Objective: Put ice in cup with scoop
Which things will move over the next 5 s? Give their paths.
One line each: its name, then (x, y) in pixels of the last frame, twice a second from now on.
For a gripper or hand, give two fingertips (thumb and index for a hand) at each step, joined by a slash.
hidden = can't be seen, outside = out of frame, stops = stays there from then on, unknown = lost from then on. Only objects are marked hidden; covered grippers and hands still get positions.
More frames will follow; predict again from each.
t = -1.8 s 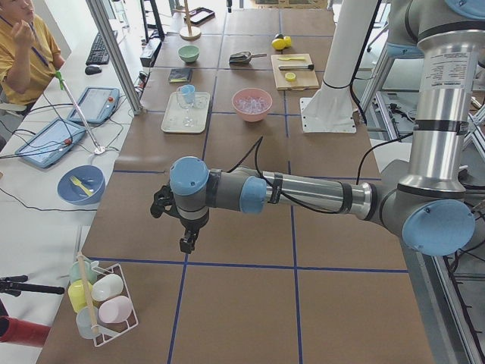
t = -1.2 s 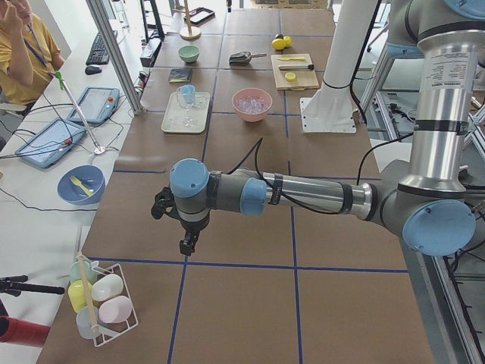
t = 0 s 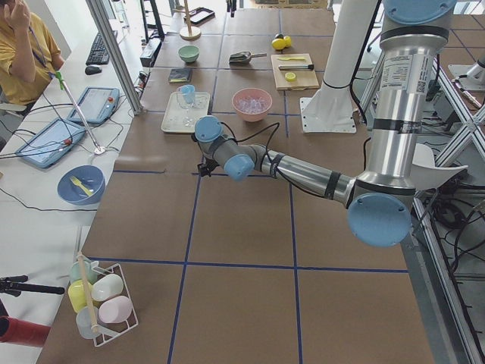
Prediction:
hand on the left: (23, 8)/(18, 1) (35, 35)/(33, 32) (47, 63)/(49, 64) (53, 77)/(56, 79) stops
robot's left gripper: (211, 174)/(230, 164) (226, 144)/(245, 142) (240, 130)/(257, 129) (245, 127)/(262, 125) (245, 129)/(262, 128) (243, 133)/(261, 131) (243, 132)/(261, 130) (243, 132)/(261, 130) (244, 131)/(261, 129) (244, 128)/(261, 126) (243, 127)/(260, 125)
robot's right gripper: (236, 18)/(232, 13) (236, 22)/(234, 17) (244, 27)/(241, 23) (255, 41)/(254, 35) (262, 52)/(263, 44) (263, 60)/(264, 52) (262, 63)/(262, 56) (262, 61)/(262, 59) (262, 54)/(262, 53) (263, 54)/(262, 53) (263, 63)/(261, 62)

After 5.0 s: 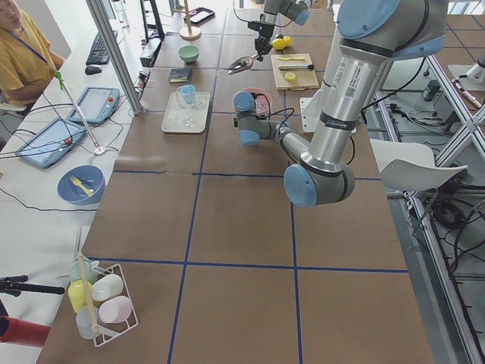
metal scoop: (243, 64) (246, 69) (248, 72) (251, 73) (254, 73) (255, 74) (254, 76) (253, 77) (254, 81) (255, 84) (257, 87)
hand on the left: (52, 77)/(55, 79) (52, 76)/(55, 78) (52, 74)/(56, 77) (52, 70)/(56, 73) (51, 66)/(57, 70) (48, 63)/(55, 67) (39, 62)/(46, 65) stops
hand on the right: (56, 64)/(61, 67) (56, 64)/(61, 67) (55, 63)/(60, 66) (53, 62)/(59, 66) (51, 60)/(58, 65) (48, 59)/(55, 65) (44, 58)/(50, 65) stops
robot's right gripper: (263, 62)/(261, 61) (264, 67)/(262, 66) (266, 65)/(264, 64) (268, 60)/(265, 59) (269, 55)/(266, 53) (268, 55)/(265, 54) (266, 54)/(262, 53) (263, 55)/(260, 54) (264, 58)/(260, 57) (266, 61)/(262, 60) (267, 66)/(263, 65)

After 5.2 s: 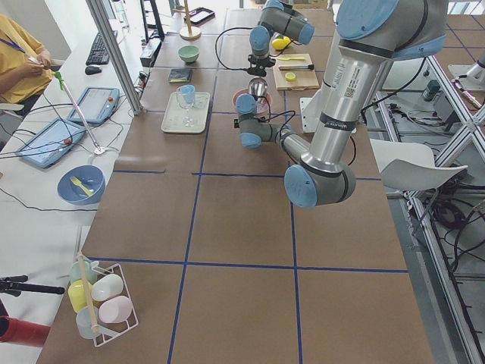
metal scoop: (258, 88) (256, 89) (254, 90) (253, 90) (253, 89) (252, 89) (252, 89) (252, 89) (252, 88) (251, 84) (245, 77)
robot's right gripper: (267, 67)/(263, 67) (266, 72)/(262, 71) (264, 75)/(261, 74) (264, 77)/(260, 77) (264, 76)/(261, 76) (265, 78)/(261, 77) (265, 80)/(262, 79) (265, 82)/(261, 81) (266, 81)/(263, 80) (267, 80)/(264, 78) (264, 75)/(261, 74)

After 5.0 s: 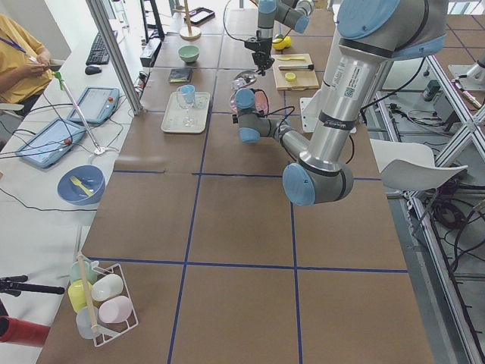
metal scoop: (246, 78) (230, 69) (217, 69) (205, 71) (201, 72) (200, 72) (199, 72) (198, 72) (199, 72) (199, 70) (201, 68)
robot's left gripper: (241, 123)/(258, 120) (235, 125)/(252, 123) (232, 129)/(249, 127) stops
robot's right gripper: (265, 76)/(262, 74) (252, 69)/(250, 67) (235, 69)/(234, 67) (226, 71)/(224, 69) (224, 69)/(223, 67) (225, 65)/(223, 62) (222, 63)/(220, 61) (221, 62)/(219, 60) (220, 60)/(218, 58) (218, 57)/(216, 55) (222, 53)/(220, 51)

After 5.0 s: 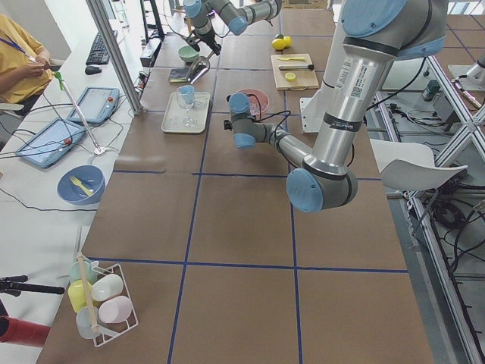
metal scoop: (200, 68) (211, 61) (221, 54) (232, 47) (239, 53) (240, 56) stops
robot's left gripper: (232, 129)/(250, 126) (227, 130)/(245, 127) (211, 139)/(230, 135) (201, 158)/(219, 150) (190, 185)/(207, 173) (188, 194)/(205, 181) (187, 194)/(203, 181) (186, 195)/(202, 182) (186, 198)/(202, 185) (179, 219)/(194, 201) (190, 244)/(199, 219)
robot's right gripper: (221, 54)/(219, 52) (233, 48)/(231, 45) (242, 48)/(241, 45) (252, 52)/(253, 50) (261, 57)/(261, 55) (259, 61)/(259, 59) (259, 63)/(259, 61) (259, 64)/(259, 60) (257, 58)/(257, 49) (248, 40)/(250, 33) (243, 27)/(244, 21)

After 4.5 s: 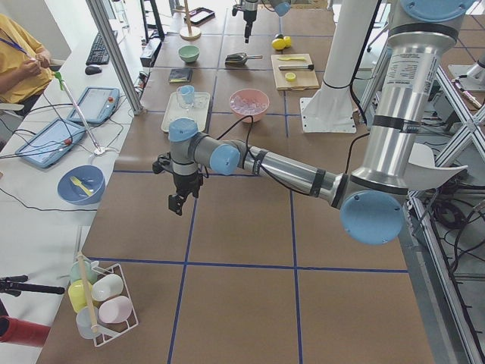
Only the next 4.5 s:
robot's left gripper: (179, 221)/(193, 203) (192, 246)/(200, 220) (200, 257)/(206, 230) (202, 260)/(208, 233) (201, 259)/(207, 232) (202, 260)/(208, 233) (201, 258)/(208, 231) (199, 255)/(206, 228) stops
robot's right gripper: (247, 39)/(250, 32) (242, 26)/(244, 19) (240, 19)/(241, 13) (237, 18)/(238, 12) (238, 12)/(238, 6) stops

